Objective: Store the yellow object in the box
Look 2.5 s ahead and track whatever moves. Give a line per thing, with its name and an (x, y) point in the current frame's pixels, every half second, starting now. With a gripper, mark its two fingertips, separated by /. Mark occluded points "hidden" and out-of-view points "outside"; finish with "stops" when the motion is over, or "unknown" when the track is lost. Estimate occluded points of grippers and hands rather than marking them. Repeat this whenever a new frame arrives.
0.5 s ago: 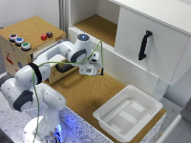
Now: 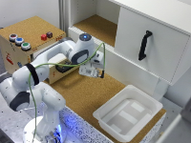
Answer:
yellow object: hidden (101, 88) (103, 94) (106, 101) (114, 107) hidden
gripper: (95, 69)/(91, 68) (103, 86)/(100, 84) (105, 94)/(103, 91) (109, 100)/(107, 96) (117, 107)/(116, 103) (122, 109)/(121, 105)

